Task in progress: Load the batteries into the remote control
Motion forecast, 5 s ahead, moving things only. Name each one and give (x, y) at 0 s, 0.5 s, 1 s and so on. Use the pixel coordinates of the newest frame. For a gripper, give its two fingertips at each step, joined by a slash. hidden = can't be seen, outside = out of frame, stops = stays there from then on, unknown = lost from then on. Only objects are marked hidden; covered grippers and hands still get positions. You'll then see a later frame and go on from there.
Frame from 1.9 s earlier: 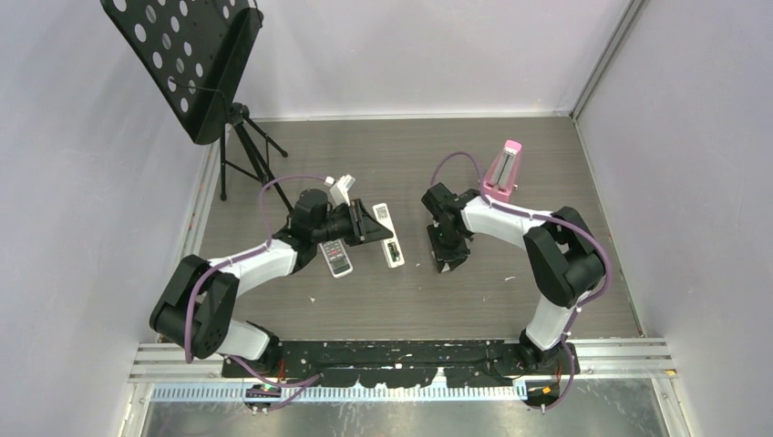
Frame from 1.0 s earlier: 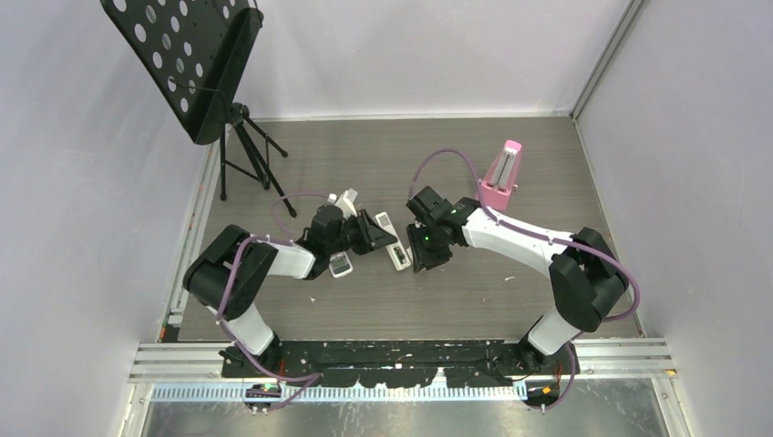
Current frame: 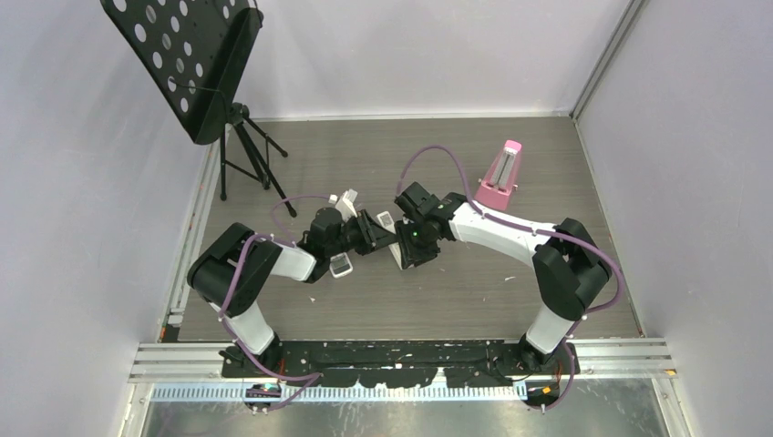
long white remote control: (394, 240) (396, 245) (396, 247) (389, 256) (381, 262) stops
robot's left gripper: (396, 238)/(398, 237) (397, 241)/(400, 239) (397, 245)/(400, 244) (386, 258)/(389, 256) (376, 261)/(381, 255) (366, 270)/(378, 257) (384, 281)/(390, 276) (390, 277)/(400, 271) (384, 265)/(401, 257) (377, 266)/(400, 257) (389, 263)/(407, 258)
robot's right gripper: (404, 267)/(413, 265) (406, 270)/(416, 268) (406, 270)/(417, 267) (436, 283)/(462, 283) (430, 286)/(457, 286) (431, 295)/(454, 296) (431, 299)/(452, 301) (441, 304)/(455, 305) (443, 307)/(462, 307) (441, 305)/(455, 303) (442, 303)/(451, 301)

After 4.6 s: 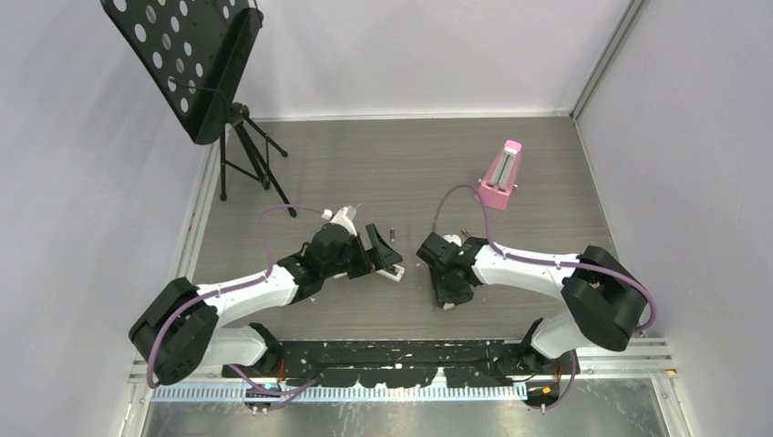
white battery cover: (446, 297) (444, 295) (442, 294) (440, 293) (436, 292) (433, 286) (425, 279) (418, 275) hidden (390, 258) (378, 261)
robot's left gripper: (377, 264)/(400, 256) (390, 265)/(408, 260) (395, 271)/(412, 266) (393, 267)/(411, 263) (392, 268)/(410, 264) (397, 275)/(412, 271) (406, 277)/(422, 273) (416, 272)/(418, 271) (408, 258)/(408, 258) (390, 254)/(390, 253) (384, 252)/(385, 251)
robot's right gripper: (441, 305)/(454, 303) (442, 301)/(451, 299) (436, 295)/(453, 294) (435, 303)/(451, 300) (436, 303)/(446, 301) (437, 297)/(446, 295) (428, 288)/(437, 286) (419, 286)/(427, 284) (409, 271)/(432, 261) (391, 272)/(403, 254) (384, 269)/(389, 257)

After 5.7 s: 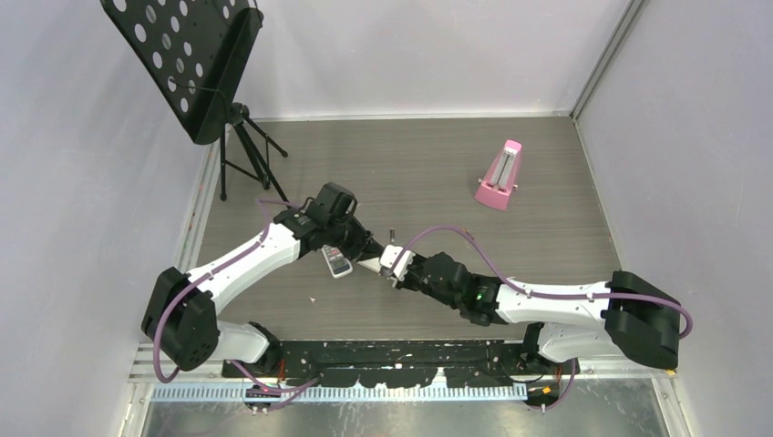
white battery cover: (374, 262) (401, 246) (399, 268) (396, 280) (396, 269) (394, 258) stops
robot's left gripper: (385, 254)/(386, 252) (361, 257)/(383, 237) (342, 252)/(366, 236) (345, 256)/(369, 243) (345, 258)/(369, 246) (342, 269)/(359, 263) (346, 272)/(361, 267) stops
robot's right gripper: (390, 258)/(390, 258) (406, 253)/(406, 252) (395, 285)/(395, 285) (399, 281)/(399, 281) (397, 272)/(397, 272) (394, 259)/(394, 259) stops

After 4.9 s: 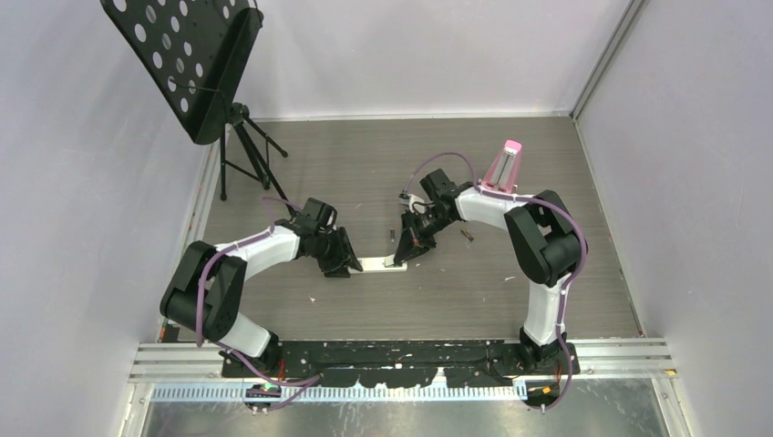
robot's left gripper: (350, 274)/(361, 268) (350, 274)/(361, 268) (350, 273)/(361, 268) (350, 273)/(361, 267) (349, 273)/(361, 267) (350, 273)/(361, 267) (348, 271)/(359, 265) (339, 270)/(357, 260) (344, 259)/(362, 249) (347, 269)/(363, 259) (350, 271)/(362, 264)
robot's right gripper: (396, 262)/(396, 262) (394, 262)/(395, 262) (394, 263)/(395, 263) (393, 264)/(394, 264) (395, 266)/(395, 266) (395, 266)/(396, 266) (397, 262)/(405, 265) (402, 262)/(414, 268) (400, 264)/(411, 270) stops

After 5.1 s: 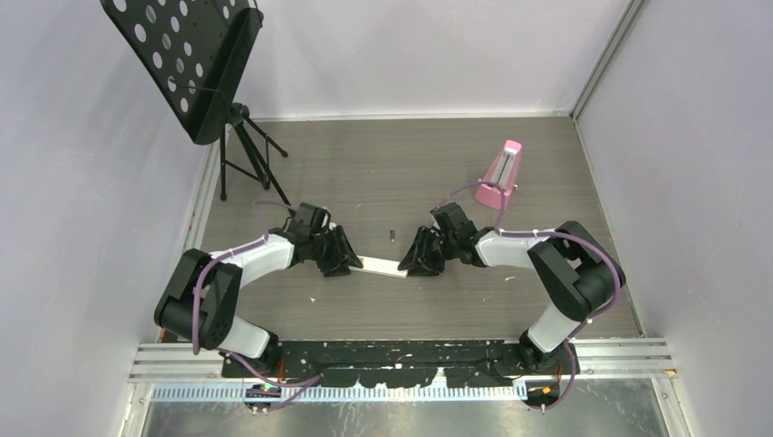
robot's left gripper: (350, 271)/(361, 264) (352, 272)/(361, 266) (353, 273)/(362, 267) (355, 275)/(364, 269) (345, 271)/(365, 262) (341, 266)/(362, 258) (340, 270)/(354, 265) (347, 270)/(353, 268) (347, 271)/(354, 268) (324, 255)/(352, 243) (297, 261)/(328, 245)
robot's right gripper: (400, 267)/(408, 272) (403, 268)/(406, 270) (400, 270)/(405, 272) (395, 270)/(406, 272) (388, 268)/(407, 271) (386, 263)/(410, 266) (397, 264)/(409, 265) (401, 264)/(405, 265) (397, 264)/(406, 265) (379, 259)/(399, 246) (376, 277)/(387, 260)

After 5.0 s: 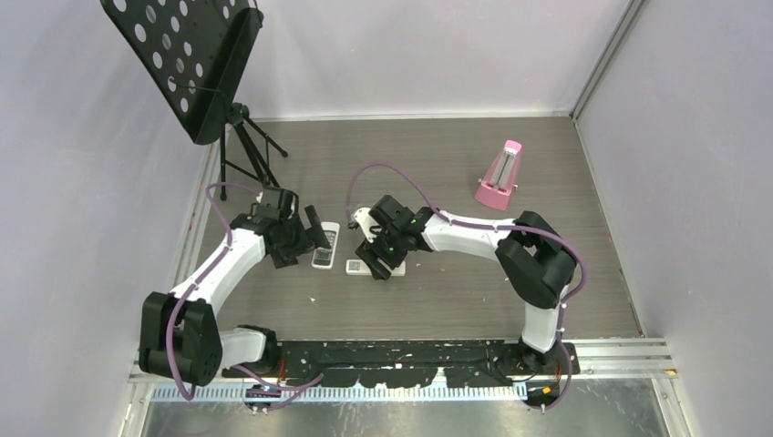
long white remote control: (376, 267) (376, 267) (389, 236) (426, 205) (436, 198) stops
small white remote with display and buttons: (325, 245) (325, 245) (325, 245) (325, 245) (326, 245) (355, 242) (376, 233) (392, 221) (394, 218) (396, 210) (394, 211)
white battery cover: (391, 267) (391, 270) (402, 247) (430, 220) (439, 214) stops
robot's left gripper: (298, 261)/(329, 245) (304, 260)/(332, 245) (306, 257)/(333, 242) (311, 248)/(341, 239) (319, 251)/(337, 249) (347, 254)/(364, 250) (384, 237)/(393, 229) (396, 222)/(398, 211) (395, 221)/(398, 206) (374, 222)/(394, 221) (377, 227)/(393, 228)
robot's right gripper: (376, 276)/(388, 259) (374, 272)/(381, 261) (385, 243)/(394, 235) (429, 202)/(441, 200) (427, 205)/(446, 204) (425, 187)/(448, 192) (384, 197)/(399, 211) (383, 186)/(392, 204) (386, 183)/(391, 198) (397, 182)/(401, 200) (391, 191)/(396, 210)

